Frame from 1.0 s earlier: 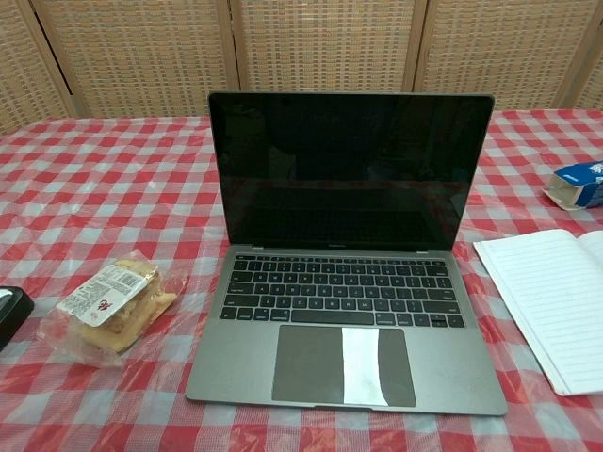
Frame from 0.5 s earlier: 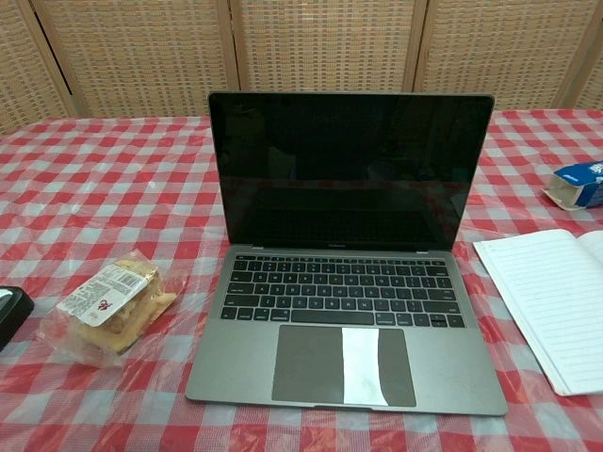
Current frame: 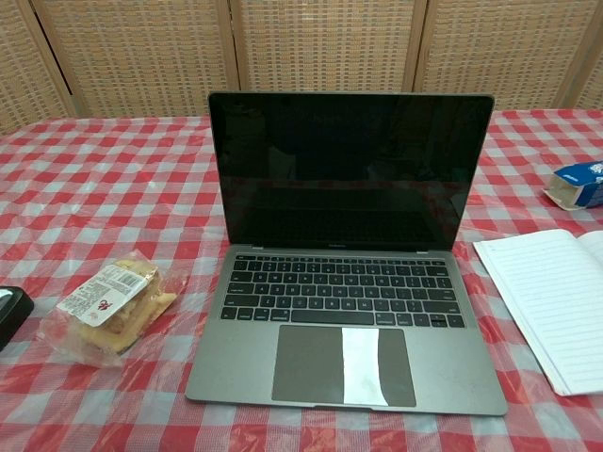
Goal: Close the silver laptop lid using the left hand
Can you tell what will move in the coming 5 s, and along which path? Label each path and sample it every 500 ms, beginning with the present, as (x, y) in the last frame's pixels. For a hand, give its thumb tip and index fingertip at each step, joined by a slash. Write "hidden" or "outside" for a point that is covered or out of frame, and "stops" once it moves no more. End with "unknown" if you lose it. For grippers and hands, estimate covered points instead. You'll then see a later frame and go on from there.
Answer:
silver laptop: (347, 254) (347, 254) (347, 254) (347, 254) (347, 254) (347, 254) (347, 255) (347, 264) (347, 281) (347, 307) (347, 324)
five-fingered robot hand: outside outside (35, 90)/(110, 56) (165, 3)/(215, 7) (271, 16)/(327, 40) (316, 35)/(359, 80) (330, 46)/(359, 103) (335, 59)/(357, 123) (330, 92)/(351, 160) (320, 144)/(340, 216) (306, 199)/(324, 272)

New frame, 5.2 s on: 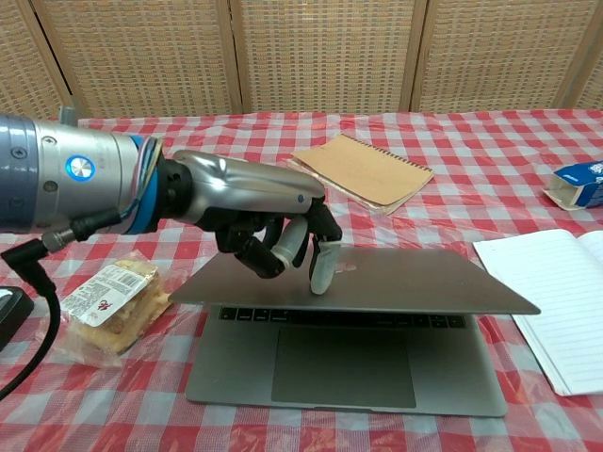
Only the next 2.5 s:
five-fingered robot hand: (301, 218)/(318, 292) (307, 270)/(321, 340) (299, 306)/(309, 370) (269, 261)/(300, 260) (235, 197)/(292, 116) outside

